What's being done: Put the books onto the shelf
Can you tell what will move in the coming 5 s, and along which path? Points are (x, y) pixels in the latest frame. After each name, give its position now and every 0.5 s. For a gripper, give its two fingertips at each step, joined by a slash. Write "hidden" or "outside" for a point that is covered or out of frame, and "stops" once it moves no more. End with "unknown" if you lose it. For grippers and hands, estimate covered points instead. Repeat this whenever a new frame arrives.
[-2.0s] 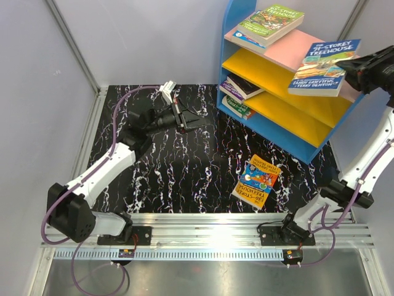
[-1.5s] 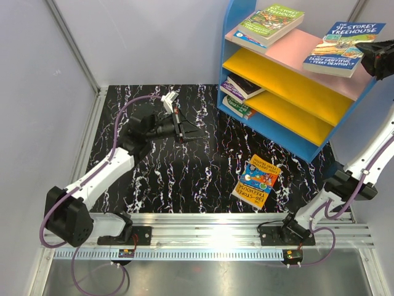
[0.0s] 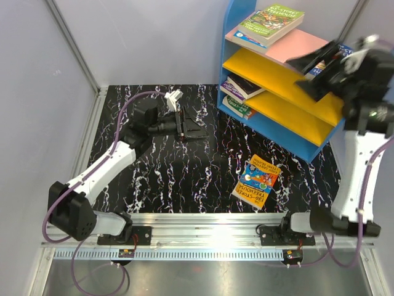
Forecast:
orange 130-Storey Treehouse book: (256, 181) (256, 181) (256, 181) (255, 180) (254, 177) (258, 176) (254, 166) (250, 156) (250, 152) (252, 152) (256, 139)
robot's left gripper: (206, 137)/(209, 134) (199, 159)/(213, 156) (219, 170)/(236, 170) (239, 185)/(254, 184) (242, 189)/(253, 183) (247, 191)/(249, 189) (248, 183)/(249, 182) (246, 165)/(246, 163) (248, 159)/(248, 157) (250, 161)/(250, 159) (248, 169)/(247, 151)
robot's right gripper: (289, 62)/(298, 81) (252, 178)/(271, 194) (265, 189)/(279, 206) (260, 183)/(270, 196) (260, 185)/(260, 185) (262, 161)/(262, 161) (254, 161)/(267, 178) (250, 168)/(262, 187) (257, 158)/(267, 177) (263, 155)/(265, 159) (266, 152)/(268, 155)

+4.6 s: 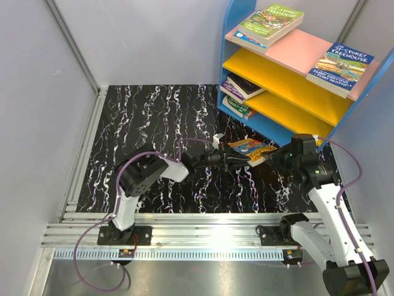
orange 130-Storey Treehouse book: (252, 152) (257, 134) (281, 58) (345, 46) (351, 60) (345, 65) (341, 65) stops
robot's left gripper: (250, 161)/(250, 159) (240, 168)/(235, 151) (209, 183)/(205, 183) (201, 193)/(205, 193) (192, 189)/(198, 190) (187, 187)/(195, 189) (185, 183)/(193, 183) (185, 178)/(194, 176) (181, 164)/(195, 162) (161, 144)/(182, 144) (130, 155)/(152, 155)
robot's right gripper: (263, 155)/(265, 158) (270, 146)/(271, 149) (301, 70)/(302, 74) (357, 53)/(356, 59) (340, 61)/(340, 66) (335, 75)/(335, 80) (328, 64)/(328, 93) (297, 66)/(303, 91) (212, 130)/(228, 141) (236, 158)/(254, 167) (256, 160)/(275, 168)

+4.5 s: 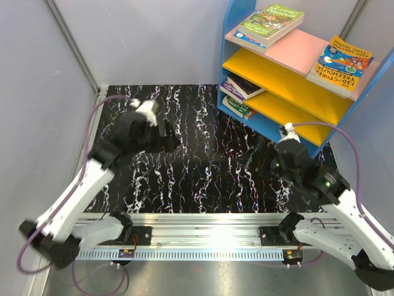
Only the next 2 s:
robot's left gripper: (158, 142)/(180, 142) (128, 156)/(150, 155) (121, 149)/(141, 149) (116, 146)/(136, 145) (117, 146)/(137, 145)
robot's right gripper: (238, 159)/(257, 167) (256, 160)/(275, 167) (262, 158)/(283, 166) (253, 158)/(275, 157) (270, 144)/(290, 148)

